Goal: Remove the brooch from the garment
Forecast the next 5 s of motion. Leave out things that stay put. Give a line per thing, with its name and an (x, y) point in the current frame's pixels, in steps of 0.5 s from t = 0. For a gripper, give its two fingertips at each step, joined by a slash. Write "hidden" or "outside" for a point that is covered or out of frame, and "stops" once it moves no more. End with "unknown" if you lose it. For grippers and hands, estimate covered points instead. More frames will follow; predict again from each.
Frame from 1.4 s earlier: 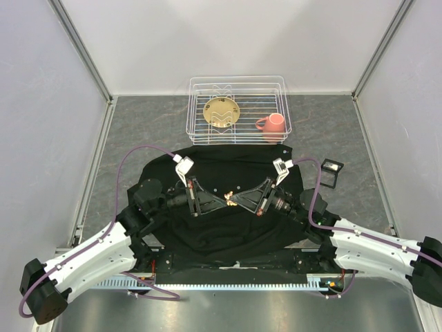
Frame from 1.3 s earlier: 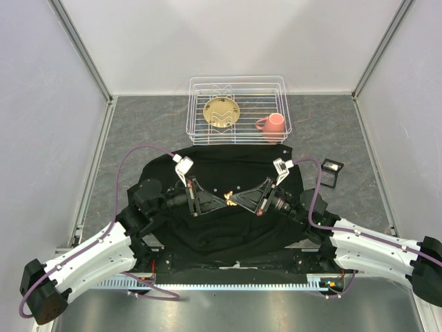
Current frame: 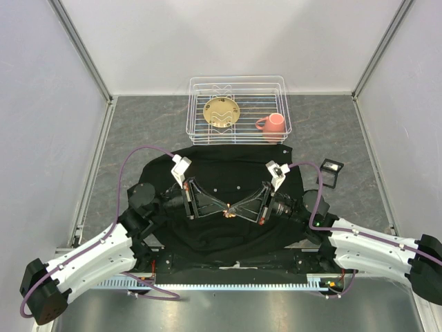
small gold brooch: (229, 211) (225, 208) (221, 204) (217, 201) (208, 207) hidden hidden hidden hidden (225, 199) (265, 176)
robot's left gripper: (227, 205)/(227, 205) (227, 205)/(227, 205) (226, 203)/(226, 203) (213, 196)/(213, 196) (201, 208)/(201, 208) (200, 208)/(200, 208) (200, 208)/(200, 208) (200, 207)/(200, 207) (199, 207)/(199, 207) (192, 207)/(200, 197) (201, 200)/(209, 197)
robot's right gripper: (229, 208)/(229, 208) (233, 202)/(234, 199) (238, 206)/(241, 198) (225, 218)/(230, 206) (202, 219)/(205, 209) (199, 222)/(201, 214) (200, 218)/(203, 210) (201, 215)/(202, 211) (201, 211)/(201, 211) (215, 209)/(215, 209) (270, 167)/(270, 167)

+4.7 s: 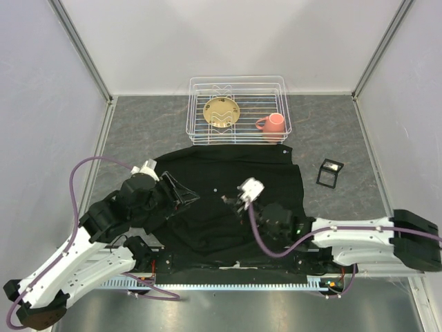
small gold brooch: (225, 199) (286, 175) (320, 173) (324, 172) (328, 172) (327, 173) (327, 174) (326, 176) (326, 177) (326, 177) hidden
robot's left gripper: (190, 203)/(199, 195) (207, 199)/(215, 198) (215, 202)/(222, 206) (216, 202)/(223, 207) (216, 202)/(223, 207) (216, 202)/(222, 207) (216, 202)/(222, 207) (215, 202)/(221, 208) (214, 204)/(220, 209) (211, 203)/(218, 208) (194, 191)/(204, 196)
robot's right gripper: (228, 199)/(228, 199) (297, 161)/(297, 161) (329, 179)/(329, 179) (332, 175)/(332, 175) (332, 171)/(332, 171) (331, 172)/(331, 172) (328, 173)/(328, 173) (329, 174)/(329, 174) (328, 174)/(332, 178) (329, 167)/(338, 174) (259, 160)/(274, 158)

